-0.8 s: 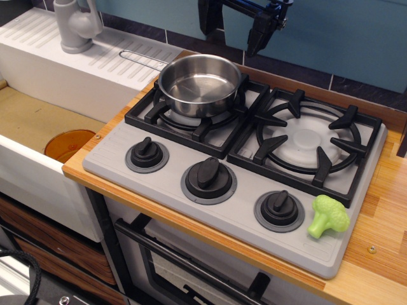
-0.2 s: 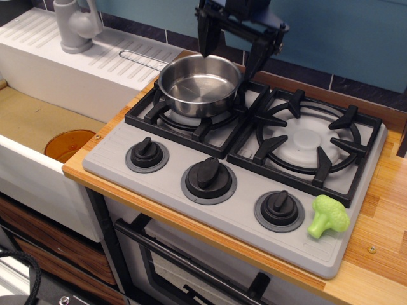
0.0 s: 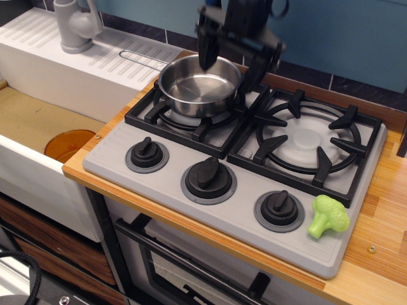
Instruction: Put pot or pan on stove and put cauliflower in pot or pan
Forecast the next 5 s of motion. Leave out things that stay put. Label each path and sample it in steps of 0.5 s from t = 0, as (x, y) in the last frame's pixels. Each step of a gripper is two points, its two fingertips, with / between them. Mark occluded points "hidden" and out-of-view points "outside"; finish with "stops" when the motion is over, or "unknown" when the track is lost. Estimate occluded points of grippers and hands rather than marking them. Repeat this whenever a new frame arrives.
small steel saucepan: (199, 85) (199, 85) (208, 84) (208, 72) (212, 44) (252, 41) (305, 62) (309, 88) (309, 112) stops
black robot gripper: (205, 69)/(246, 91) (211, 93)/(246, 108) (227, 97)/(245, 108) (232, 88)/(242, 98) (242, 63)/(252, 75) (285, 58)/(296, 73) (337, 79)/(348, 97) (334, 96)/(352, 111) (326, 95)/(364, 116) (317, 75)/(369, 103) (308, 58)/(360, 86)

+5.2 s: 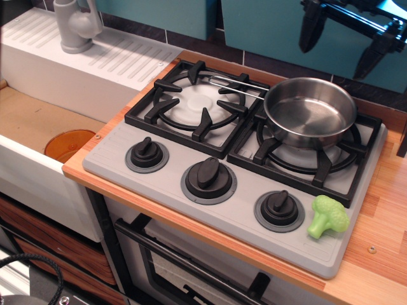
green toy cauliflower: (329, 216) (329, 216) (329, 216) (329, 216) (329, 216) (323, 215) (319, 215) (330, 213) (329, 186) (313, 94) (308, 97)
black robot gripper: (305, 51)/(357, 79) (315, 108)/(378, 139) (298, 154)/(358, 184) (291, 172)/(348, 201) (289, 186)/(345, 213) (286, 197)/(342, 224) (284, 211)/(341, 236) (307, 210)/(344, 230) (304, 187)/(347, 208) (291, 97)/(333, 116) (293, 86)/(329, 102)

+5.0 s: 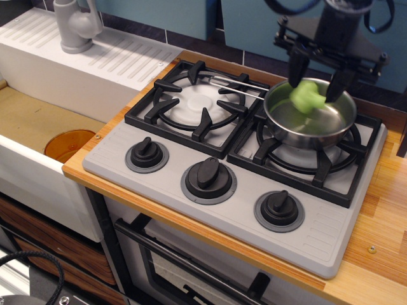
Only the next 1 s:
green toy cauliflower: (308, 97) (319, 110) (323, 116)
black robot gripper: (293, 86)/(329, 102) (285, 77)/(331, 97) (271, 50)/(329, 73)

